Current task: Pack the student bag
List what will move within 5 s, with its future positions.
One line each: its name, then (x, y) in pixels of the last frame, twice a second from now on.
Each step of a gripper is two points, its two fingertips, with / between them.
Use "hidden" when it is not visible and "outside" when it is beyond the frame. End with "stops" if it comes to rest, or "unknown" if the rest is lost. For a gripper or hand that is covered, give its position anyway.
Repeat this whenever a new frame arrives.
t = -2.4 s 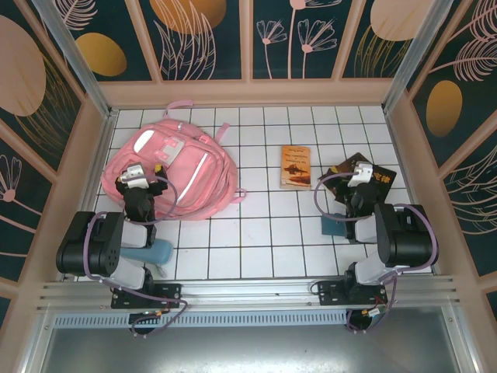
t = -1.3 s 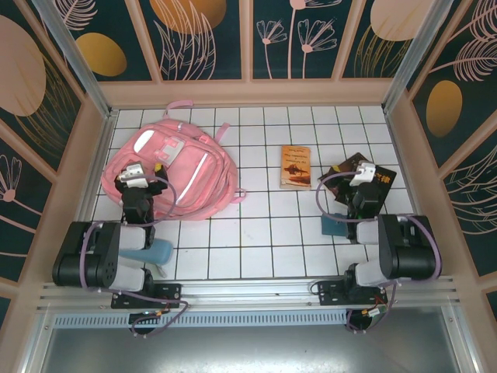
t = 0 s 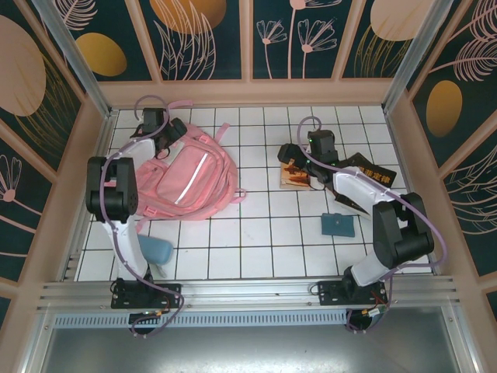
pink backpack: (171, 171) (203, 177) (222, 183) (218, 184) (216, 184) (216, 182) (216, 181) (215, 180) (213, 179) (210, 175) (208, 169)
robot's left gripper: (161, 142)/(179, 128) (201, 138)/(221, 131) (224, 147)/(245, 146) (186, 184)/(202, 177) (183, 187)/(195, 182) (179, 171)/(202, 166) (229, 181)/(247, 186) (233, 191)/(244, 195) (232, 191)/(242, 197) (229, 182)/(232, 184) (214, 165)/(217, 167)
robot's right gripper: (283, 153)/(305, 162) (282, 159)/(304, 169) (275, 171)/(288, 178) (265, 182)/(270, 184) (253, 198)/(259, 200) (269, 170)/(288, 179) (288, 169)/(309, 181) (293, 170)/(314, 183) (293, 170)/(313, 183) (290, 170)/(307, 177) (265, 167)/(271, 165)

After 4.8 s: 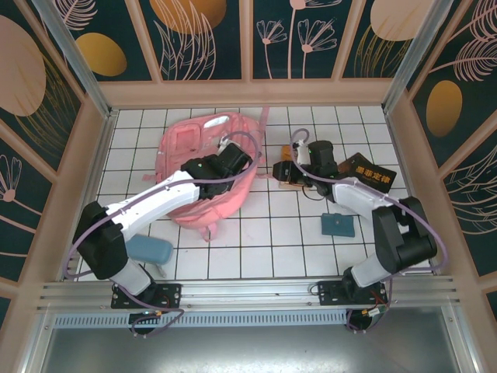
robot's left gripper: (215, 167)/(218, 168) (214, 165)/(217, 166) (209, 166)/(212, 167) (207, 164)/(210, 166) (206, 165)/(209, 166) (207, 166)/(209, 167) (207, 165)/(209, 166) (207, 165)/(209, 166) (207, 166)/(210, 167) (206, 165)/(209, 166) (202, 162)/(205, 163)
robot's right gripper: (273, 169)/(283, 170) (259, 165)/(263, 163) (263, 163)/(265, 162) (262, 169)/(268, 163) (255, 174)/(257, 171) (257, 169)/(257, 169) (257, 178)/(257, 178) (252, 175)/(257, 170) (258, 168)/(258, 168) (256, 175)/(263, 167) (251, 171)/(260, 162)

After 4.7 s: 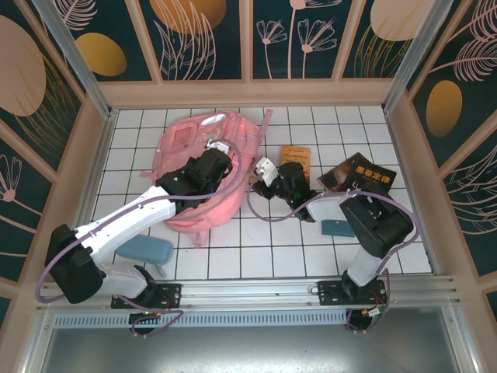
robot's left gripper: (203, 163)/(206, 164) (202, 161)/(205, 163) (202, 162)/(205, 163) (202, 162)/(205, 163) (202, 161)/(205, 163) (202, 162)/(205, 163) (202, 162)/(205, 163) (213, 157)/(216, 158) (208, 155)/(211, 156) stops
robot's right gripper: (252, 178)/(260, 169) (252, 169)/(262, 160) (255, 169)/(262, 162) (258, 165)/(258, 165) (256, 168)/(258, 165) (250, 169)/(256, 163) (255, 163)/(255, 163) (249, 181)/(250, 180) (265, 162)/(277, 158) (254, 156)/(262, 162) (252, 162)/(256, 162)

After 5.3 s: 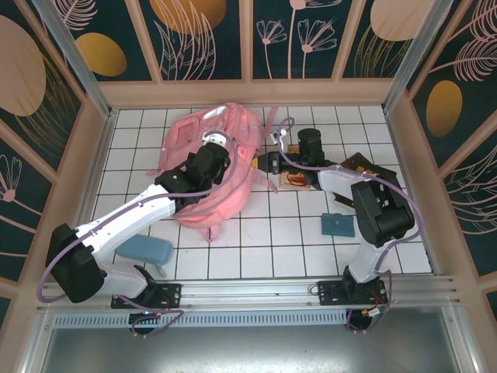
robot's left gripper: (207, 155)/(210, 156) (212, 153)/(214, 154) (220, 155)/(223, 156) (219, 157)/(222, 157) (218, 160)/(221, 161) (218, 160)/(221, 161) (218, 160)/(220, 161) (215, 161)/(217, 162) stops
robot's right gripper: (253, 162)/(255, 161) (257, 169)/(258, 169) (246, 192)/(248, 192) (262, 174)/(267, 175) (258, 168)/(266, 170) (256, 170)/(263, 171) (252, 179)/(260, 179) (256, 182)/(261, 179) (257, 179)/(261, 175) (254, 182)/(259, 176) (256, 182)/(256, 182)

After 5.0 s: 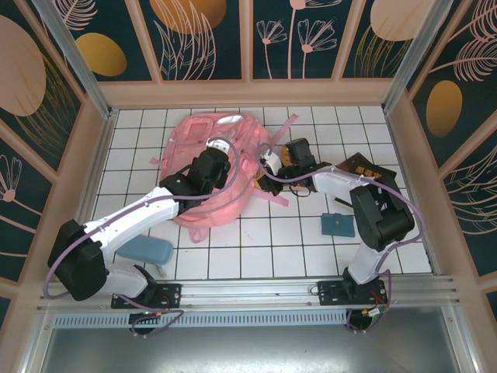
pink backpack: (214, 168) (211, 166) (218, 163) (214, 166) (212, 166) (213, 162) (214, 157) (214, 154) (211, 154) stops
robot's left gripper: (213, 160)/(216, 161) (217, 157)/(219, 158) (220, 161)/(222, 161) (213, 164)/(215, 165) (206, 153)/(222, 156) (240, 171)/(255, 172) (233, 191)/(244, 190) (224, 186)/(235, 184) (236, 183)/(248, 183) (234, 178)/(243, 177) (233, 179)/(241, 178)
robot's right gripper: (256, 182)/(256, 182) (248, 190)/(248, 190) (252, 185)/(262, 183) (255, 157)/(267, 166) (250, 157)/(250, 158) (262, 143)/(262, 144) (263, 156)/(264, 158) (248, 161)/(248, 163) (244, 161)/(245, 163) stops

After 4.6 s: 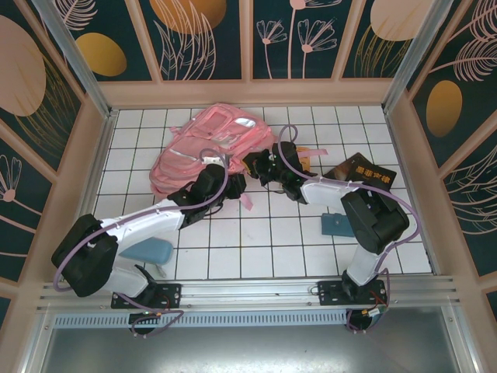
pink backpack: (210, 154) (210, 154) (210, 152) (209, 153) (210, 152) (210, 152) (209, 153) (203, 154) (196, 154) (199, 152) (213, 151)
robot's left gripper: (234, 179)/(242, 178) (233, 179)/(241, 178) (235, 175)/(241, 175) (231, 178)/(242, 176) (231, 178)/(241, 175) (234, 173)/(242, 171) (232, 172)/(243, 171) (216, 171)/(227, 171) (209, 175)/(213, 174) (203, 174)/(203, 174) (194, 172)/(206, 172)
robot's right gripper: (242, 160)/(242, 161) (241, 160)/(242, 162) (241, 156)/(242, 158) (240, 157)/(240, 159) (240, 157)/(240, 159) (240, 152)/(240, 154) (240, 154)/(240, 156) (230, 157)/(230, 159) (222, 160)/(222, 162) (233, 157)/(234, 158) (250, 147)/(254, 152)

